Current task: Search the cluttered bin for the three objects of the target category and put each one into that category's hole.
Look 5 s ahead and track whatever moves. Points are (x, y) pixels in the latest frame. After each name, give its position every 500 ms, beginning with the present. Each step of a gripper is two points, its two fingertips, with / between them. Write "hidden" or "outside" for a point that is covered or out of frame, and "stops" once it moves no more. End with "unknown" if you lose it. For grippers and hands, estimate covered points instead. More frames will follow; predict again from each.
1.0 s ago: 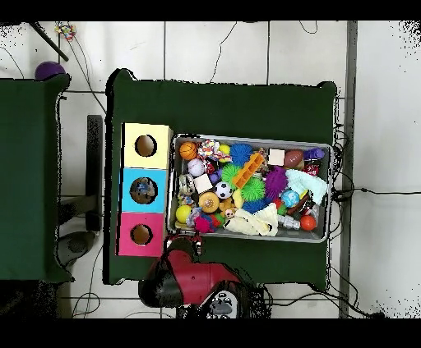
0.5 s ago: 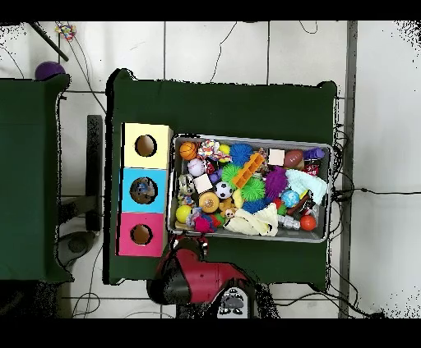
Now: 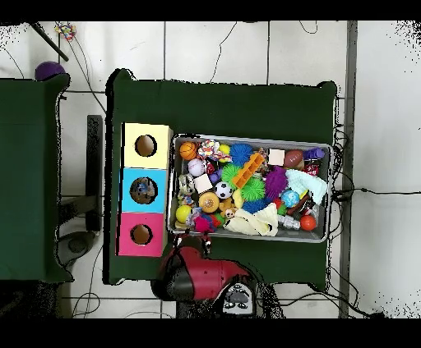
multicolored fuzzy plush toy: (205, 221) (204, 221) (204, 221) (205, 220) (206, 220) (207, 217) (208, 213) (212, 207) (223, 203) (239, 207) (232, 211)
robot gripper: (180, 232)/(207, 234) (175, 231)/(201, 234) (174, 230)/(200, 234) (179, 228)/(205, 232) (182, 225)/(208, 231) (184, 220)/(209, 227) (184, 211)/(208, 219) (189, 204)/(212, 211) (203, 200)/(228, 207) (245, 206)/(270, 210) (267, 226)/(294, 232)

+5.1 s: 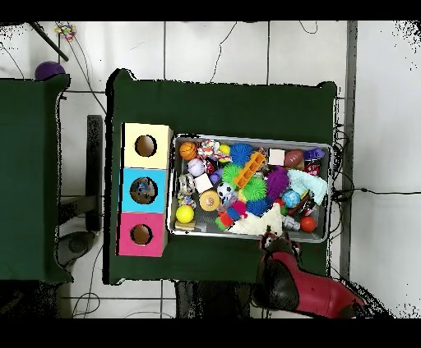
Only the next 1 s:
robot gripper: (268, 228)/(295, 235) (247, 250)/(276, 257) (232, 263)/(262, 271)

